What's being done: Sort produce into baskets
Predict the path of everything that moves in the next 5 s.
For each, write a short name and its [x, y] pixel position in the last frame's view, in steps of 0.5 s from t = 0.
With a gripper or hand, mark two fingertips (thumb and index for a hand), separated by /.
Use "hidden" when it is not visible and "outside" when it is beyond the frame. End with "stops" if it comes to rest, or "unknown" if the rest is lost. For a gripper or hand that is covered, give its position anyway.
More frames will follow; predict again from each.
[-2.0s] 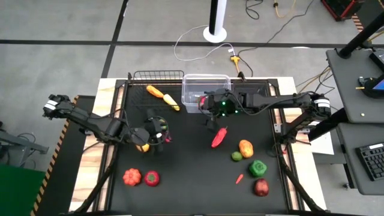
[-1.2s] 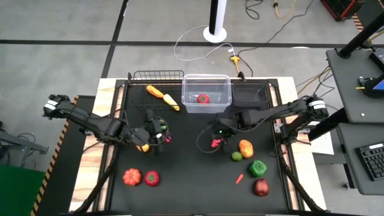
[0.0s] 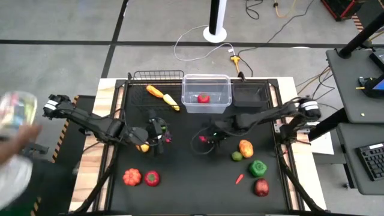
large red chili pepper: [208, 137] [197, 134] [187, 135] [183, 136] [179, 127] [165, 98] [161, 91] [160, 91] [156, 98] stops
left gripper: [169, 140]/[166, 124] [175, 143]/[175, 128] [180, 145]/[181, 131] [180, 143]/[181, 132] [177, 132]/[175, 125] [163, 102]/[161, 97] [160, 96]/[156, 91] [160, 95]/[155, 91] [160, 99]/[151, 92] [162, 108]/[155, 98] [165, 125]/[161, 113]
right gripper: [208, 140]/[206, 133] [199, 138]/[198, 131] [189, 140]/[188, 132] [185, 141]/[183, 132] [191, 130]/[190, 116] [197, 122]/[196, 107] [202, 122]/[201, 107] [207, 123]/[207, 108] [210, 124]/[210, 110] [217, 136]/[216, 121] [228, 161]/[225, 146]
hand on the right: [25, 125]/[41, 127] [101, 62]/[108, 66] [159, 41]/[162, 45] [234, 23]/[239, 26] outside outside outside outside outside outside outside

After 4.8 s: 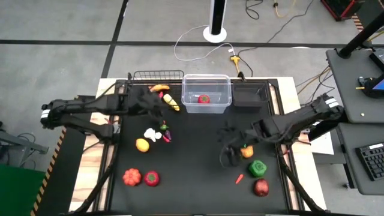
small red chili pepper: [239, 179] hidden hidden hidden hidden hidden hidden hidden [255, 86] [253, 90] [247, 93]
left gripper: [164, 119]/[161, 106] [165, 135]/[161, 122] [166, 138]/[161, 125] [167, 138]/[161, 125] [168, 140]/[162, 127] [168, 145]/[162, 132] [165, 146]/[160, 133] [162, 146]/[157, 133] [159, 146]/[155, 133] [159, 147]/[155, 133] [158, 151]/[155, 137]
right gripper: [223, 149]/[220, 135] [237, 177]/[233, 163] [240, 182]/[236, 172] [241, 182]/[237, 175] [236, 177]/[233, 174] [224, 150]/[222, 147] [223, 111]/[222, 107] [239, 97]/[240, 94] [253, 87]/[255, 84] [251, 91]/[256, 86] [246, 92]/[255, 85]

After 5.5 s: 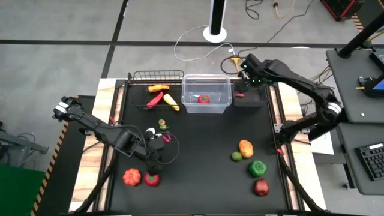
large red tomato: [152, 178] [152, 178] hidden hidden hidden hidden hidden hidden hidden [175, 122] [179, 115]
left gripper: [155, 159]/[157, 146] [148, 177]/[157, 166] [146, 183]/[158, 170] [146, 183]/[159, 172] [146, 184]/[159, 172] [146, 183]/[159, 172] [147, 183]/[158, 173] [147, 182]/[157, 173] [148, 181]/[158, 172] [166, 147]/[168, 136] [180, 121]/[178, 110]
right gripper: [243, 91]/[253, 82] [239, 99]/[241, 85] [236, 103]/[238, 89] [236, 104]/[238, 89] [236, 104]/[238, 89] [236, 104]/[238, 89] [236, 104]/[238, 89] [236, 104]/[238, 89] [236, 104]/[237, 90] [235, 109]/[236, 95] [235, 110]/[236, 96]

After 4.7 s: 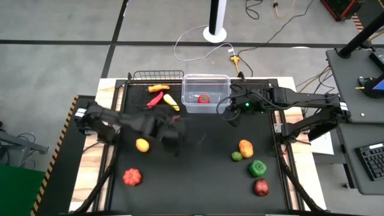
large red tomato: [175, 122] [183, 111] [191, 99] [199, 88] [198, 90] [198, 91] [197, 92] [197, 92] [197, 92] [199, 94] [197, 97]
left gripper: [175, 128]/[173, 116] [183, 117]/[182, 105] [190, 105]/[191, 94] [197, 93]/[200, 83] [197, 94]/[200, 85] [196, 96]/[199, 86] [196, 97]/[199, 87] [196, 97]/[199, 87] [196, 97]/[200, 86] [195, 96]/[201, 83] [184, 99]/[187, 85]

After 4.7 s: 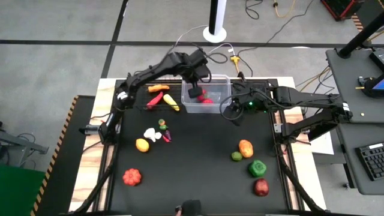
left gripper: [194, 95]/[201, 82] [177, 102]/[178, 88] [168, 118]/[166, 103] [160, 136]/[155, 121] [156, 142]/[152, 127] stops
right gripper: [237, 110]/[238, 95] [236, 114]/[237, 99] [233, 126]/[232, 112] [229, 141]/[227, 127] [234, 156]/[231, 142] [237, 162]/[234, 149] [232, 159]/[228, 148] [224, 155]/[221, 145] [217, 151]/[214, 143] [207, 115]/[206, 107] [211, 88]/[214, 81]

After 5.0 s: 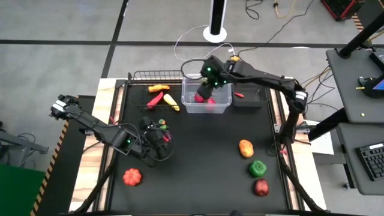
right gripper: [211, 88]/[214, 81] [211, 92]/[215, 86] [210, 95]/[215, 89] [209, 96]/[217, 87] [205, 94]/[212, 82] [193, 119]/[194, 104] [201, 120]/[201, 106] [209, 122]/[208, 107] [216, 119]/[216, 104] stops

